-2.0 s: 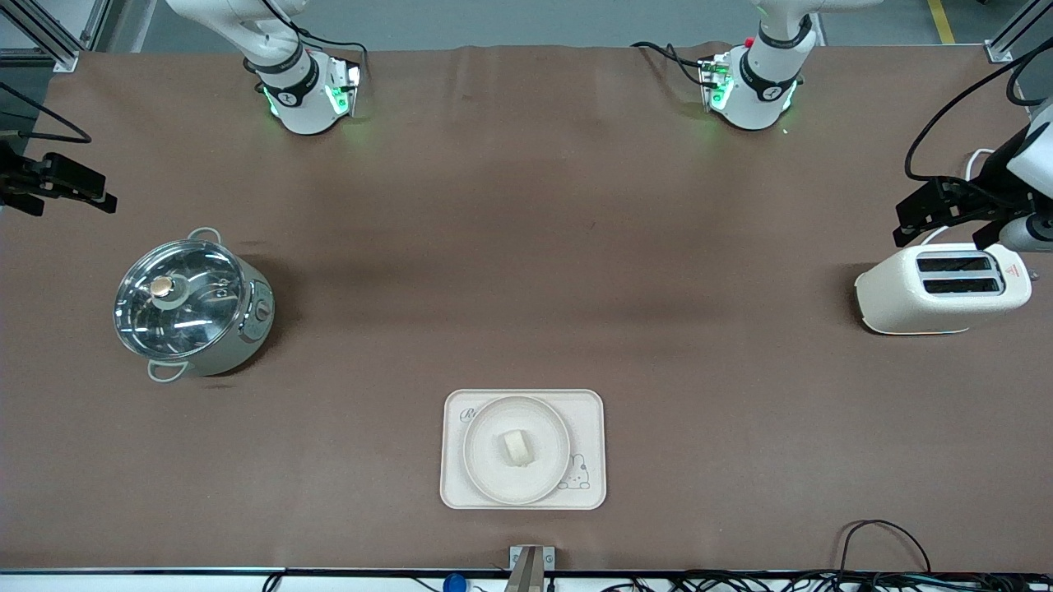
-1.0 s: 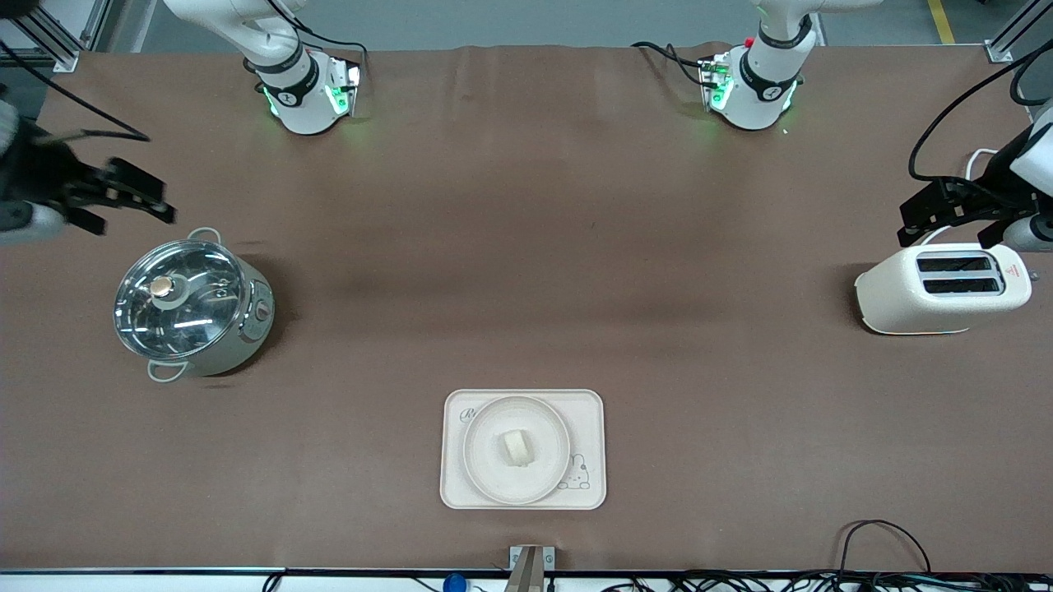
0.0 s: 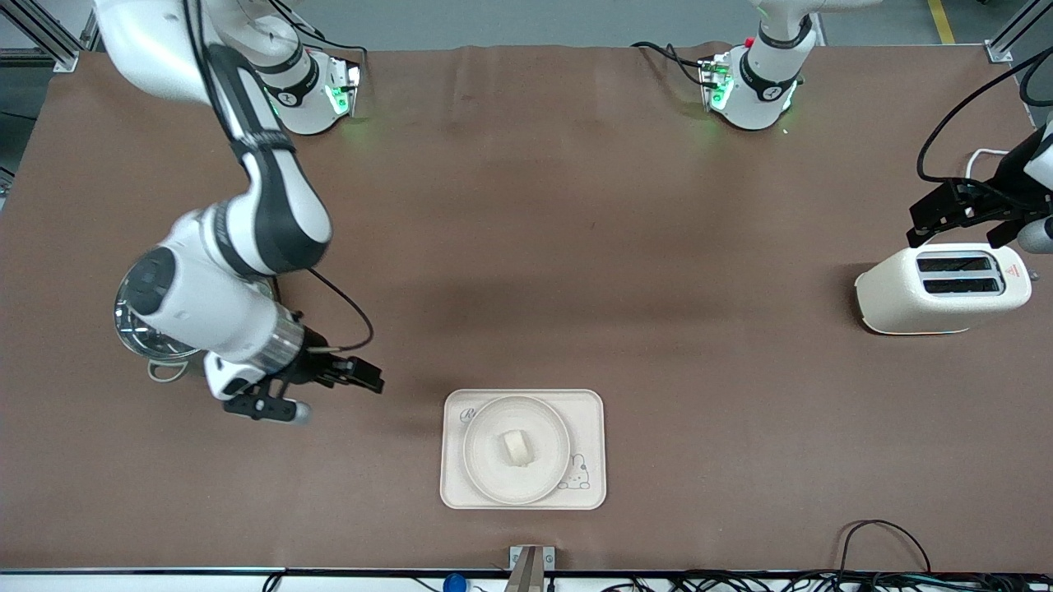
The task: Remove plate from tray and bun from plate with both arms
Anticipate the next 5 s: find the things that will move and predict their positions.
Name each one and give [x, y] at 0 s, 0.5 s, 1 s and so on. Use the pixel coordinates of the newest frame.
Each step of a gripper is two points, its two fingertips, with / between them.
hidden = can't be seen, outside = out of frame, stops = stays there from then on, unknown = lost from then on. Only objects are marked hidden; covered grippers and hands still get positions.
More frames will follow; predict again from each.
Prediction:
round white plate: [517, 449] [517, 449] [517, 449] [517, 449] [518, 449] [518, 449] [518, 449] [518, 449] [518, 449] [520, 442] [528, 408]
small white bun: [517, 447] [517, 447] [517, 447] [517, 447] [517, 447] [517, 447] [517, 447] [517, 447] [517, 447] [518, 441] [526, 406]
robot's right gripper: [334, 382]/[379, 387] [400, 426]/[441, 434] [430, 447]/[470, 452] [443, 453]/[476, 454] [434, 463]/[468, 461] [442, 462]/[476, 458] [459, 457]/[480, 454] [462, 456]/[482, 454] [466, 456]/[479, 454] [466, 458]/[472, 457] [476, 463]/[478, 463]

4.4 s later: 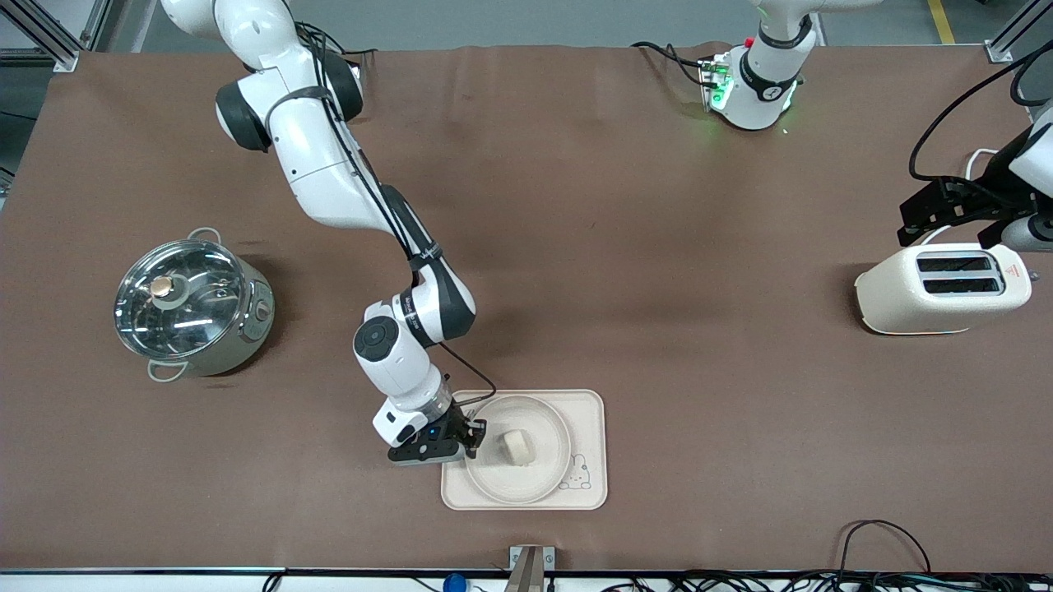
round white plate: [518, 449] [526, 414] [535, 380] [538, 352] [533, 337] [528, 321] stops
small white bun: [517, 447] [525, 413] [533, 378] [536, 351] [532, 336] [528, 321] stops
robot's left gripper: [904, 240]/[978, 242] [905, 240]/[979, 242] [906, 240]/[980, 242] [906, 240]/[980, 242] [904, 238]/[979, 240] [904, 237]/[978, 238] [896, 232]/[970, 235] [810, 223]/[879, 225] [623, 284]/[679, 274] [527, 319]/[570, 301] [512, 329]/[548, 309]
robot's right gripper: [466, 456]/[473, 456] [471, 466]/[474, 466] [489, 420]/[491, 419] [485, 347]/[487, 347] [477, 328]/[479, 327] [480, 329]/[483, 328] [475, 331]/[492, 327] [454, 337]/[495, 329] [396, 322]/[442, 318] [263, 307]/[315, 310] [166, 258]/[222, 264]

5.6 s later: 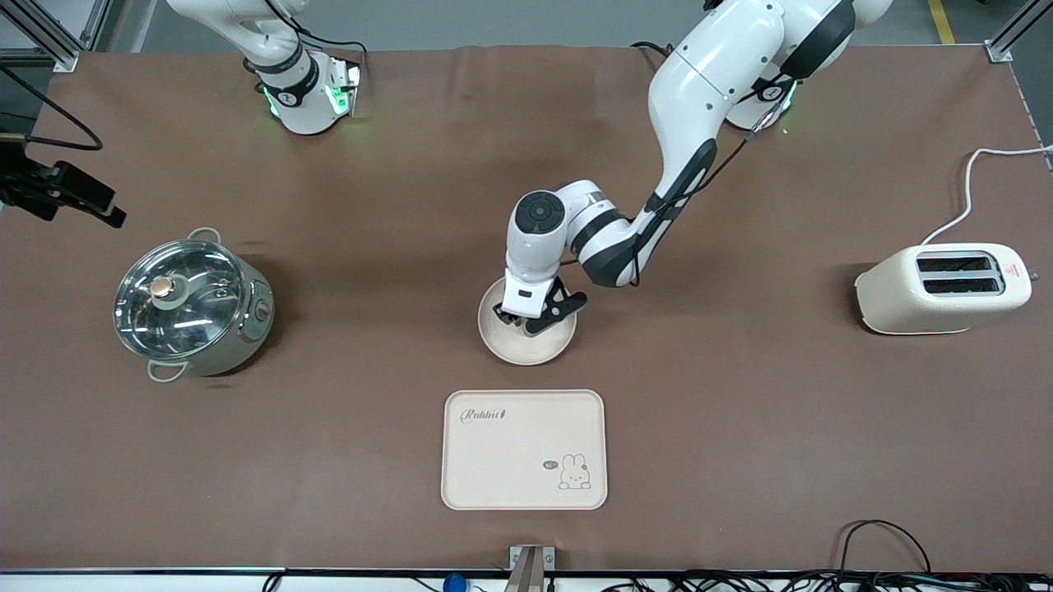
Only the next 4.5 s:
small white bun: [523, 316] hidden hidden [732, 377] stops
robot's left gripper: [514, 322]/[532, 313] [561, 333]/[565, 332] [704, 365]/[707, 365] [731, 372]/[742, 371] [720, 378]/[761, 377] [724, 379]/[768, 380] [748, 360]/[801, 360] [806, 315]/[868, 315] [904, 230]/[980, 235] [901, 218]/[974, 219]
robot's right gripper: [56, 215]/[120, 221] [49, 205]/[116, 209] [3, 186]/[75, 187] outside/[69, 185] outside/[66, 184] outside/[59, 186] outside/[56, 184] outside/[61, 184] outside/[69, 182] [13, 179]/[85, 180]

